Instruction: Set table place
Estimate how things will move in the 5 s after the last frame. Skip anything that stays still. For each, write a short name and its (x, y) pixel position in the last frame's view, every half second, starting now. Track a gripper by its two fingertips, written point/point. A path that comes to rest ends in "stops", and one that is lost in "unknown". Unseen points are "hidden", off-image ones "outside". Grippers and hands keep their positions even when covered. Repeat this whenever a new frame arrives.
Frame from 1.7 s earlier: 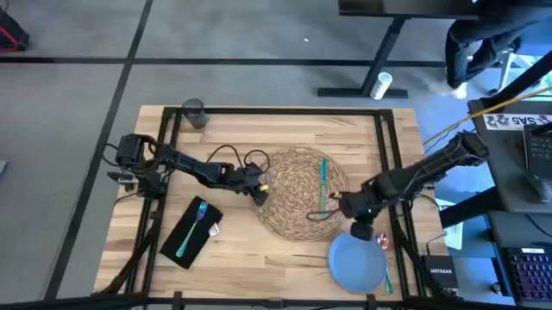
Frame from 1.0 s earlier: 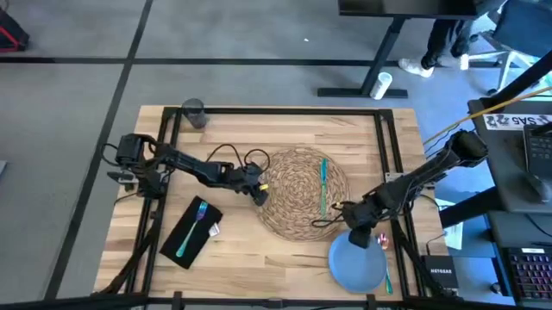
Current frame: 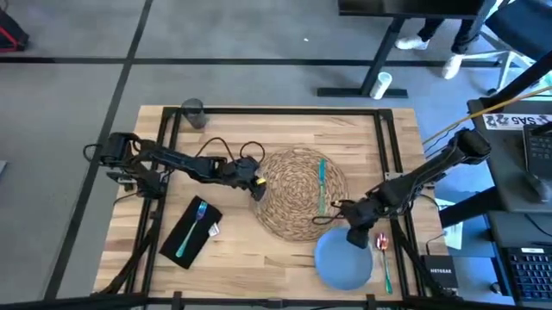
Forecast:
blue plate: (343, 259) (325, 229) (310, 204) (300, 195) (294, 189) stops
left gripper: (260, 198)/(256, 200) (262, 198)/(258, 199) (264, 196)/(260, 198) (261, 194)/(257, 195) (255, 189)/(252, 191) (254, 189)/(251, 191) (254, 189)/(251, 191) (254, 190)/(251, 192) (251, 192)/(248, 194) stops
right gripper: (356, 245)/(360, 242) (342, 219)/(346, 216) (329, 196)/(332, 194) (314, 186)/(318, 184) (308, 180)/(311, 177) (308, 181)/(311, 178) (307, 182)/(312, 177) (304, 177)/(310, 174) (316, 172)/(323, 172) (337, 189)/(345, 189) (351, 215)/(359, 216)

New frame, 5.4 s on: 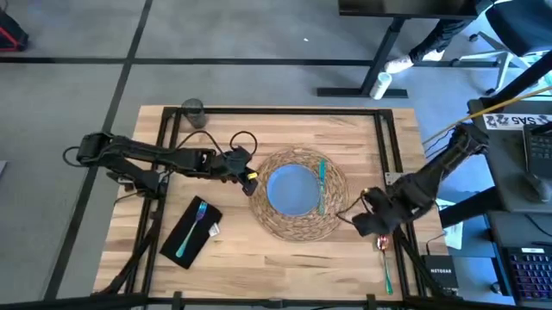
iridescent spoon: (386, 261) (386, 261) (386, 261) (386, 261) (386, 261) (385, 261) (385, 261) (384, 260) (378, 254) (372, 247) (364, 243)
right gripper: (359, 232)/(367, 234) (366, 250)/(376, 251) (371, 259)/(383, 260) (374, 259)/(387, 259) (377, 258)/(388, 258) (378, 258)/(387, 258) (380, 257)/(386, 257) (380, 255)/(384, 255) (374, 248)/(379, 248) (369, 242)/(373, 242) (361, 238)/(366, 238)

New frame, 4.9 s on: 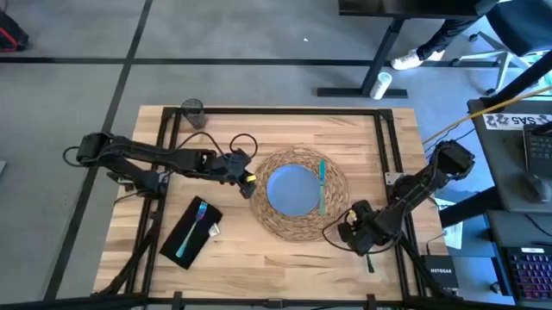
iridescent spoon: (366, 243) (356, 243) (356, 243) (355, 244) (355, 245) (356, 245) (353, 249) (345, 230) (336, 208) (335, 193) (337, 189)
right gripper: (363, 238)/(367, 238) (353, 238)/(359, 238) (351, 238)/(361, 238) (351, 241)/(360, 241) (351, 243)/(358, 243) (353, 244)/(358, 244) (351, 246)/(355, 246) (342, 228)/(346, 228) (333, 206)/(338, 206) (333, 191)/(337, 191) (334, 187)/(339, 187)

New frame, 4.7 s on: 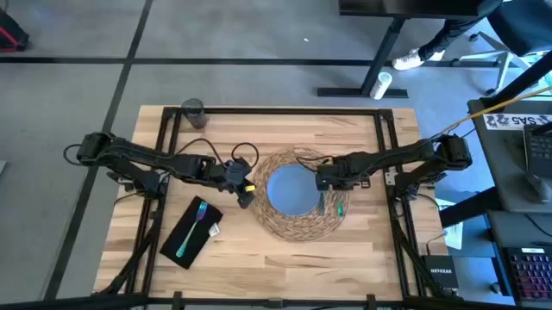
black napkin: (191, 232) (191, 232) (191, 232) (191, 232) (191, 232) (191, 232) (191, 232) (191, 232) (195, 229) (209, 214) (217, 201)
iridescent fork: (192, 229) (192, 229) (192, 229) (192, 229) (192, 229) (192, 229) (192, 229) (192, 229) (196, 226) (210, 211) (218, 199)
left gripper: (247, 206)/(243, 208) (247, 206)/(243, 208) (247, 206)/(243, 208) (246, 204)/(242, 206) (244, 202)/(241, 204) (239, 205)/(235, 206) (220, 227)/(213, 226) (208, 238)/(197, 236) (206, 227)/(196, 223) (218, 211)/(209, 207) (223, 200)/(214, 197)
right gripper: (335, 187)/(339, 187) (334, 188)/(339, 188) (333, 188)/(339, 188) (330, 189)/(337, 189) (326, 190)/(334, 190) (322, 192)/(332, 192) (321, 197)/(329, 196) stops

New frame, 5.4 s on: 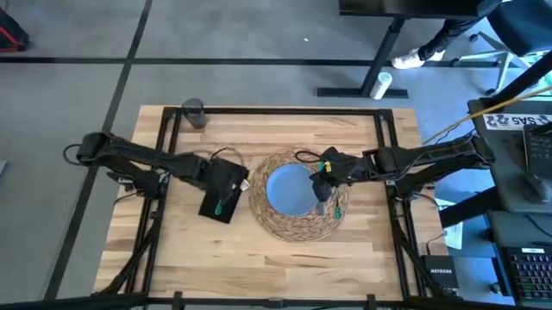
left gripper: (227, 191)/(217, 189) (217, 209)/(213, 209) (219, 213)/(215, 214) (221, 216)/(217, 217) (223, 218)/(219, 219) (220, 224)/(216, 226) (216, 222)/(212, 224) (222, 197)/(219, 199) (226, 185)/(223, 187) (227, 180)/(224, 182) (225, 179)/(223, 181)

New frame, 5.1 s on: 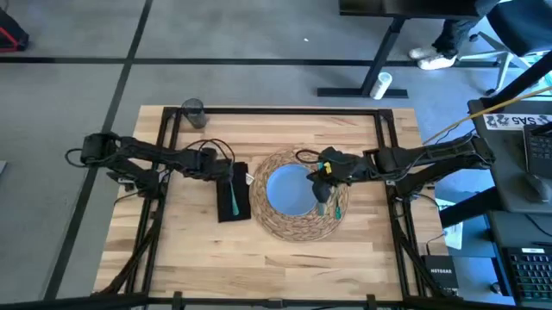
gray translucent cup: (195, 113) (195, 113) (195, 113) (195, 113) (195, 113) (195, 113) (195, 113) (198, 113) (206, 115) (216, 117) (222, 116)
left gripper: (225, 179)/(223, 181) (227, 180)/(225, 182) (229, 180)/(226, 181) (230, 177)/(227, 179) (213, 164)/(209, 165) (204, 130)/(194, 130) (206, 120)/(195, 124) (211, 116)/(198, 120) (219, 119)/(205, 122) (229, 123)/(216, 124) (235, 119)/(221, 119)

